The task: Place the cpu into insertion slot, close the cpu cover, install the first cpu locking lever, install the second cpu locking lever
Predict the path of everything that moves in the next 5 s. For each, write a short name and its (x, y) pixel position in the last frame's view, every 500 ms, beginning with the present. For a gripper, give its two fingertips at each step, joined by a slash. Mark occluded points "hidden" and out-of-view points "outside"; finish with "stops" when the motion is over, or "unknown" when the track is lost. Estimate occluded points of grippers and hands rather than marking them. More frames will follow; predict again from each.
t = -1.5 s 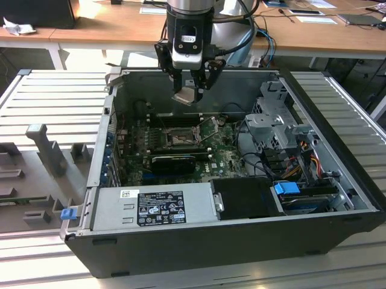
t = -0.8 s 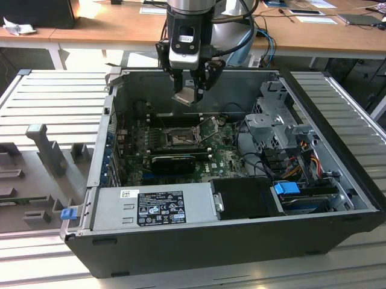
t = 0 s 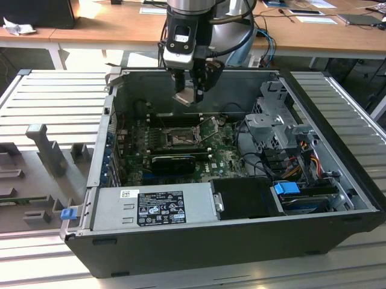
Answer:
silver square CPU: (186, 96) (187, 97) (187, 98) (187, 98) (187, 99) (187, 100) (187, 101) (187, 102) (188, 103) stops
gripper: (197, 102)/(181, 93) (197, 103)/(182, 93) (197, 103)/(183, 93) (197, 104)/(183, 94) (196, 105)/(183, 95) (196, 107)/(184, 96) (196, 108)/(185, 97) (196, 109)/(186, 98) (195, 110)/(186, 99) stops

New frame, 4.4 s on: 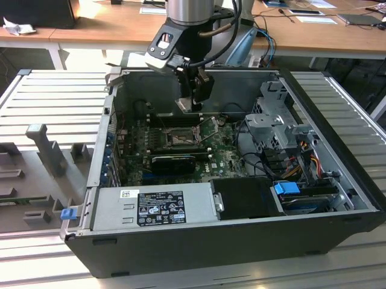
silver square CPU: (188, 104) (188, 105) (188, 107) (189, 108) (189, 110) (188, 112) (188, 113) (188, 114) (188, 115) stops
gripper: (195, 111)/(186, 99) (195, 113)/(188, 100) (194, 114)/(189, 102) (194, 115)/(189, 103) (194, 116)/(189, 104) (193, 118)/(189, 106) (193, 121)/(189, 108) (193, 122)/(188, 109) (193, 123)/(188, 110) stops

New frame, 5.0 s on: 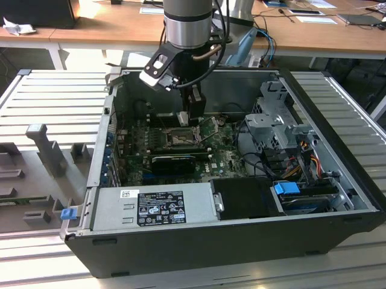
silver square CPU: (188, 118) (188, 119) (187, 120) (187, 121) (187, 122) (188, 123) (187, 126) (187, 129) stops
gripper: (193, 125)/(188, 113) (193, 127)/(188, 114) (193, 128)/(188, 115) (192, 129)/(188, 116) (192, 129)/(188, 116) (192, 131)/(189, 118) (191, 134)/(189, 121) (190, 137)/(189, 124) stops

